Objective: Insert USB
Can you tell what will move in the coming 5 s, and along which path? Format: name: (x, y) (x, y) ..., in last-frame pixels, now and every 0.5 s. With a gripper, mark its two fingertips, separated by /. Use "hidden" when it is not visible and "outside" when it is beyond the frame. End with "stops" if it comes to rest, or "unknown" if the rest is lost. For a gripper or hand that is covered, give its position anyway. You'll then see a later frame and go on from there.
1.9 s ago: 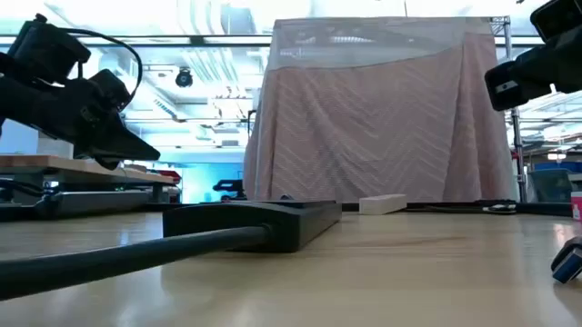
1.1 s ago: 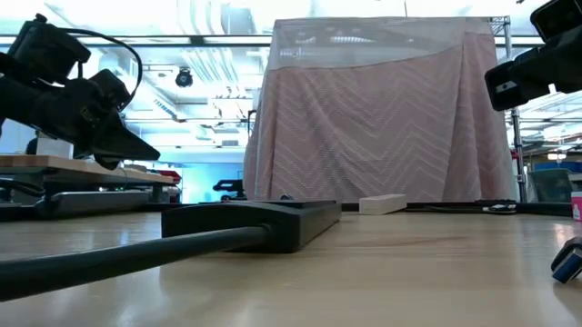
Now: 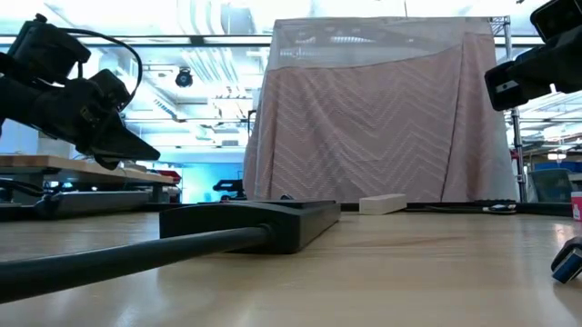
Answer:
robot's right gripper: (523, 69)/(513, 73) (525, 68)/(511, 74) (522, 70)/(514, 73) (524, 69)/(512, 74) (524, 69)/(512, 74) (522, 70)/(513, 73) (525, 68)/(511, 74) (523, 69)/(512, 74) (477, 64)/(472, 67) (454, 6)/(449, 16) (446, 98)/(440, 110)

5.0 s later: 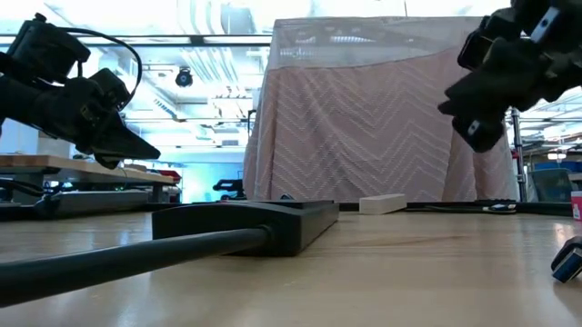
black USB cable: (569, 260) (569, 260) (569, 260) (551, 253) (499, 213) (454, 186) (423, 182) (392, 176) (364, 165) (365, 163) (371, 179)
black power strip: (250, 226) (247, 227) (244, 228) (242, 229) (239, 230) (237, 231) (235, 232) (233, 233) (228, 235) (225, 236) (223, 237)
robot's left gripper: (157, 158)/(157, 158) (157, 158)/(157, 158) (157, 158)/(157, 158) (157, 158)/(157, 158) (158, 158)/(157, 157) (158, 158)/(157, 157) (158, 157)/(158, 157) (158, 157)/(158, 156) (176, 120)/(176, 120) (204, 100)/(204, 99) (250, 106)/(250, 102)
robot's right gripper: (446, 98)/(440, 110) (493, 96)/(467, 115) outside/(561, 244) (567, 276)/(535, 267) (409, 144)/(409, 143) (333, 123)/(332, 123) (333, 134)/(332, 134) (312, 132)/(312, 132) (280, 106)/(280, 105) (295, 103)/(295, 103) (290, 132)/(290, 132)

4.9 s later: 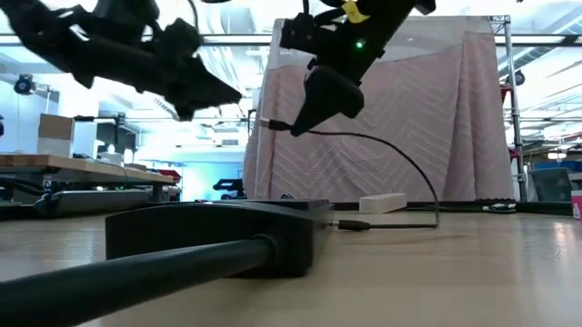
black USB cable: (370, 179) (374, 181) (377, 183) (381, 185) (380, 185) (397, 144) (412, 106) (394, 114) (360, 112) (371, 110) (377, 113)
black power strip: (224, 237) (221, 238) (219, 239) (216, 240) (215, 241) (214, 242) (213, 243) stops
robot's left gripper: (241, 101)/(241, 99) (266, 138)/(267, 135) (269, 107)/(267, 101) (271, 126)/(270, 121) (270, 129)/(270, 128) (262, 94)/(262, 94) (251, 3)/(250, 3) outside outside outside outside
robot's right gripper: (294, 132)/(294, 132) (283, 135)/(283, 135) (301, 150)/(301, 150) (281, 131)/(281, 131) (278, 128)/(278, 128) (281, 59)/(282, 64) outside outside/(282, 1) outside/(272, 2) outside outside

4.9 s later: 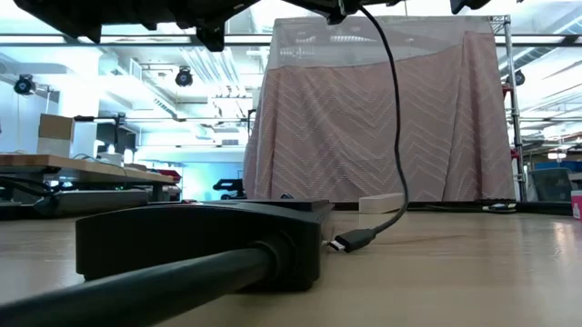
black USB cable: (377, 113) (376, 113) (375, 114) (378, 116) (384, 120) (386, 125) (384, 140) (379, 154) (376, 158) stops
black power strip: (209, 245) (208, 246) (208, 246) (207, 247) (206, 248) (204, 249) (203, 249) (200, 250) (196, 251) (193, 252) (191, 252)
robot's left gripper: outside outside outside (267, 6)/(266, 5) (257, 29)/(253, 21) (217, 61)/(214, 52) (214, 85)/(212, 80) (212, 97)/(210, 94) (215, 96)/(213, 93) (233, 119)/(232, 118) (260, 154)/(259, 153)
robot's right gripper: outside outside outside outside (271, 5)/(271, 5) (306, 61)/(306, 61) (331, 148)/(331, 148) (318, 159)/(318, 159) (309, 164)/(309, 164) stops

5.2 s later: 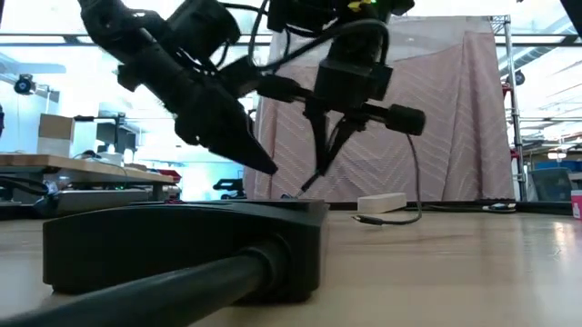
black USB cable: (381, 160) (384, 158) (379, 153) (373, 148) (380, 147) (384, 146) (388, 148) (391, 149) stops
black power strip: (191, 253) (184, 257) (181, 259) (178, 259) (177, 260) (176, 260) (175, 260) (176, 261) (166, 263) stops
robot's left gripper: (275, 172)/(274, 172) (275, 170)/(274, 170) (269, 174)/(268, 174) (288, 171)/(287, 171) (289, 171)/(288, 171) (288, 172)/(288, 173) (285, 185)/(285, 185) (292, 180)/(293, 180) (294, 193)/(294, 194) (290, 181)/(290, 181) (291, 180)/(291, 180)
robot's right gripper: (321, 173)/(321, 173) (319, 170)/(319, 170) (307, 157)/(307, 157) (294, 144)/(294, 144) (297, 144)/(297, 144) (298, 140)/(298, 140) (309, 153)/(309, 153) (309, 151)/(309, 151) (316, 153)/(316, 153) (313, 151)/(313, 151) (305, 148)/(305, 148)

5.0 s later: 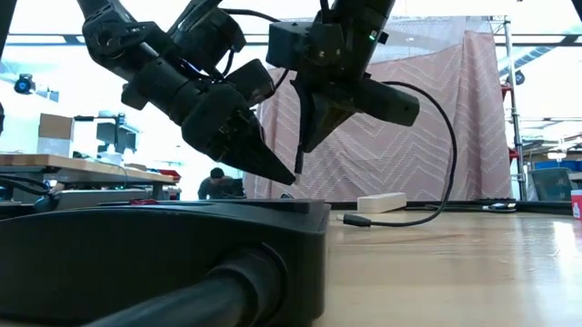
black power strip: (162, 266) (160, 268) (158, 270) (157, 272) (155, 274) (152, 275) (150, 277) (150, 278) (149, 278) (147, 280) (144, 282)
robot's left gripper: (291, 180)/(291, 180) (288, 183)/(288, 183) (289, 183)/(289, 183) (285, 181)/(285, 181) (283, 186)/(283, 186) (282, 188)/(282, 188) (283, 186)/(283, 186) (282, 188)/(282, 188) (283, 187)/(283, 187) (281, 189)/(281, 189) (278, 196)/(278, 196)
robot's right gripper: (305, 148)/(305, 148) (300, 150)/(300, 150) (294, 154)/(294, 154) (313, 158)/(313, 158) (310, 162)/(310, 162) (309, 165)/(309, 165) (305, 164)/(305, 164) (306, 165)/(306, 165) (307, 167)/(307, 167) (308, 169)/(308, 169) (298, 170)/(298, 170)

